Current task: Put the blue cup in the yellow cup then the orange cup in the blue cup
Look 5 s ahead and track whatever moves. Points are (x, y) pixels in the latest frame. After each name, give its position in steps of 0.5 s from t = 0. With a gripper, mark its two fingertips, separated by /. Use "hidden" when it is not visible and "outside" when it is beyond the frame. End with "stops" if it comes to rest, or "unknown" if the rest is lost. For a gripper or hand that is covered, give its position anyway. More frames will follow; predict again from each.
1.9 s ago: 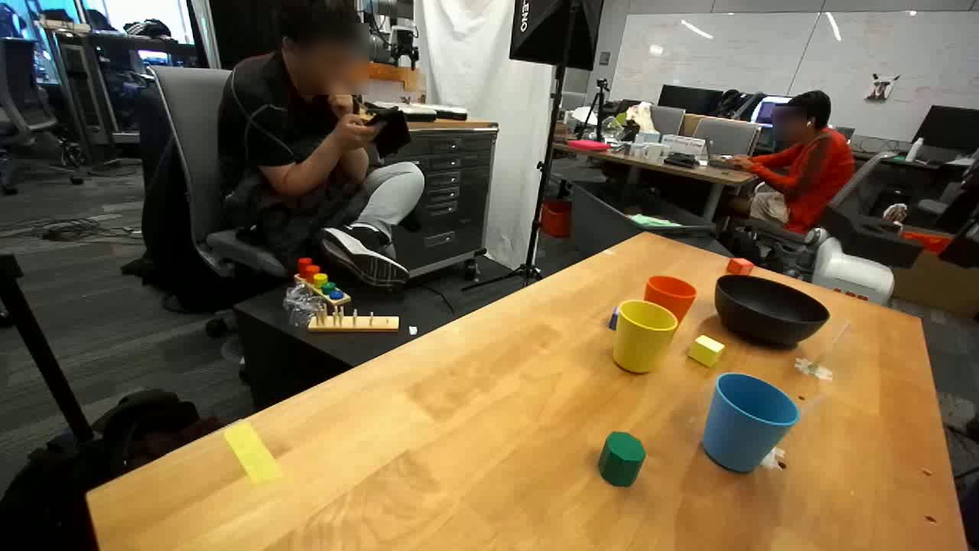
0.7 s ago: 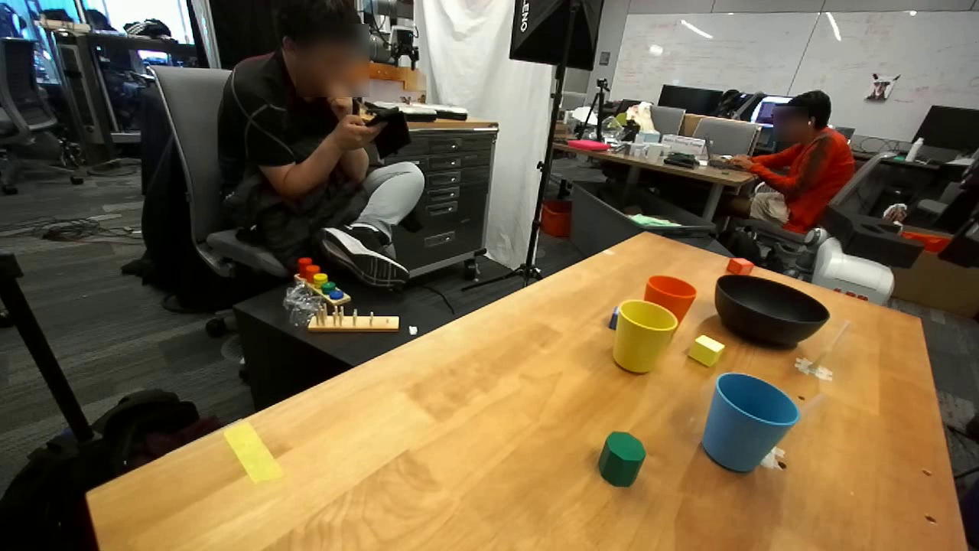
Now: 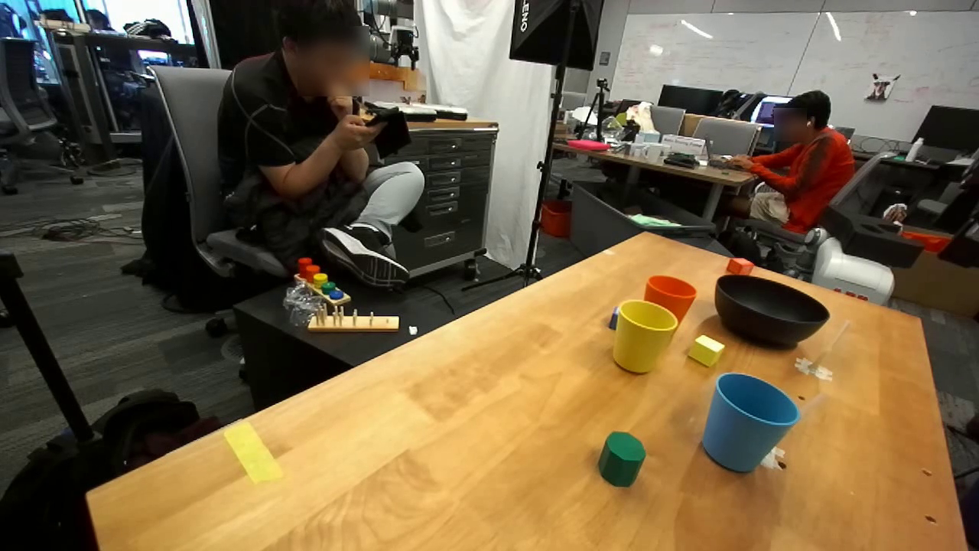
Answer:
blue cup: (748, 421) (748, 421) (748, 421) (748, 421) (748, 421) (748, 421) (748, 421) (748, 421) (747, 420) (742, 409) (738, 399)
gripper: (944, 230)/(951, 261) (944, 230)/(951, 261) (944, 230)/(951, 261) (944, 246)/(952, 276) (909, 289)/(914, 314) (850, 300)/(841, 323) (814, 336)/(802, 362) (785, 354)/(769, 382) (770, 377)/(753, 404) (755, 401)/(748, 413) (745, 401)/(744, 402)

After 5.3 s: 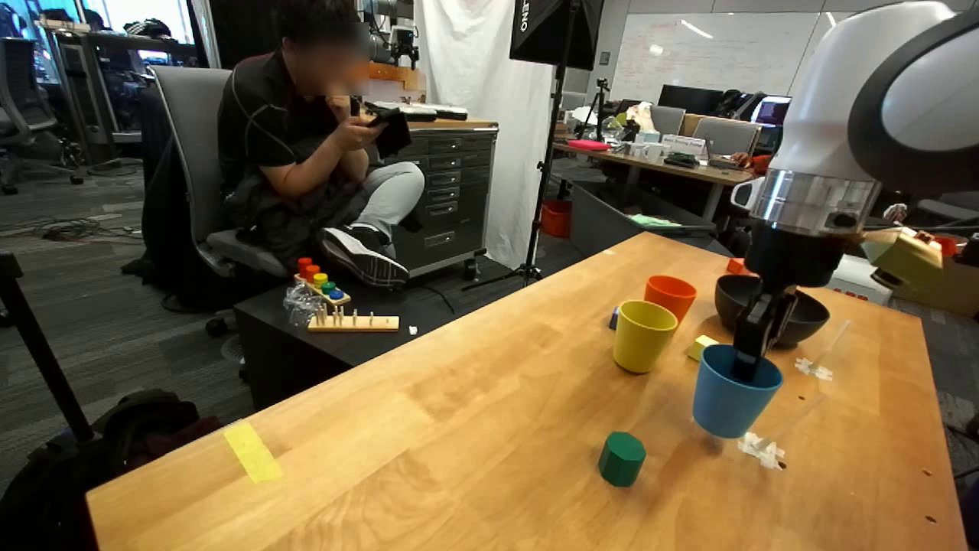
blue cup: (734, 392) (732, 305) (709, 243) (687, 242) (673, 271) (663, 290) (657, 307) (651, 323) stops
gripper: (742, 378)/(741, 379) (749, 296)/(747, 296) (727, 230)/(725, 230) (706, 239)/(704, 238) (693, 273)/(690, 273) (684, 286)/(682, 286) (681, 305)/(679, 305) (685, 313)/(671, 313) (696, 296)/(657, 295) (716, 250)/(671, 243) (759, 237)/(713, 228)

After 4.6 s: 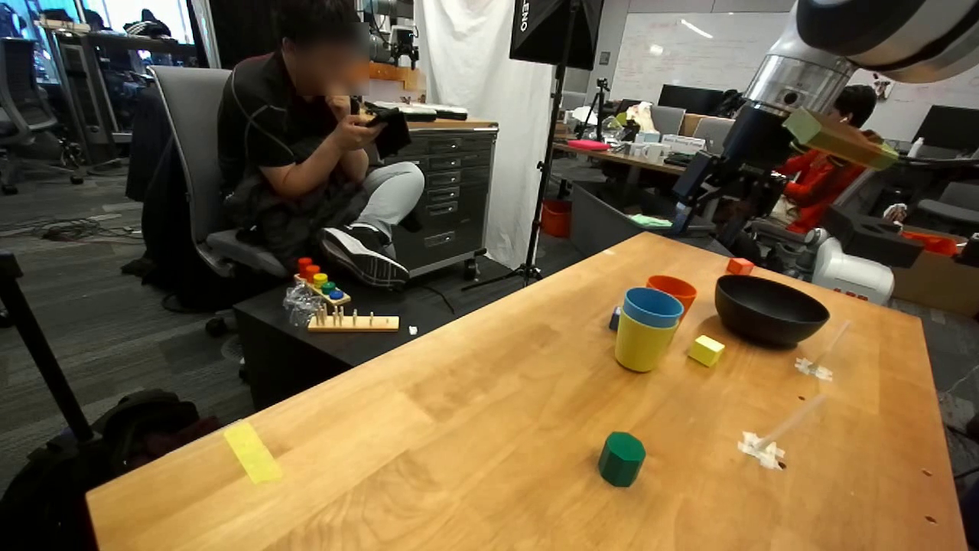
orange cup: (667, 303) (667, 303) (667, 303) (667, 303) (667, 303) (667, 303) (666, 302) (664, 302) (670, 279) (683, 237) (676, 229)
gripper: (724, 242)/(679, 234) (766, 238)/(720, 229) (769, 258)/(722, 250) (744, 273)/(698, 267) (730, 283)/(685, 279) (714, 294)/(671, 291) (693, 300)/(675, 299) (685, 300)/(683, 300) (688, 283)/(686, 283) (712, 222)/(710, 221) (708, 205)/(705, 204)

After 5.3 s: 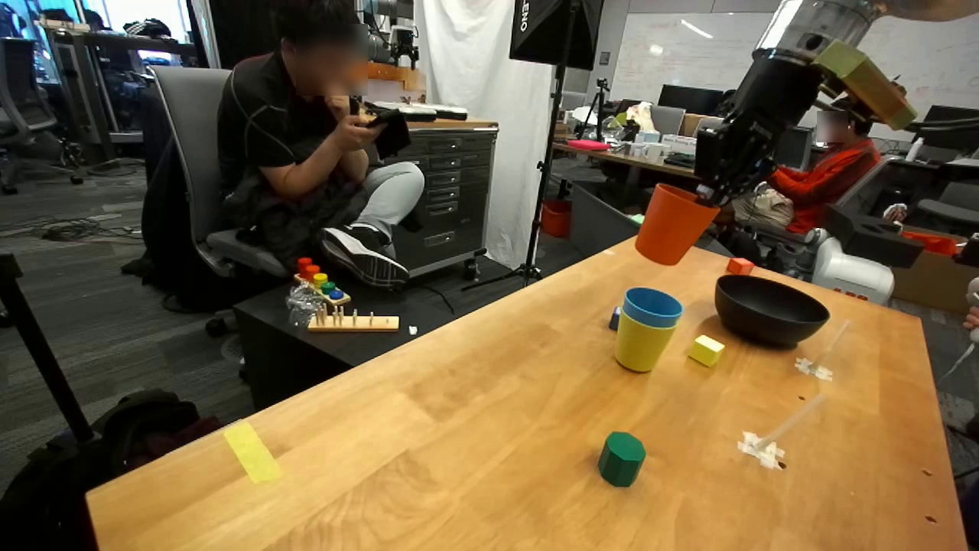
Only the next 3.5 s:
orange cup: (673, 225) (667, 257) (662, 272) (662, 285) (650, 311) stops
gripper: (700, 221)/(698, 220) (692, 253)/(690, 253) (688, 267)/(686, 266) (687, 278)/(685, 277) (696, 286)/(673, 283) (712, 259)/(670, 251) (780, 215)/(753, 215) (905, 269)/(921, 299)

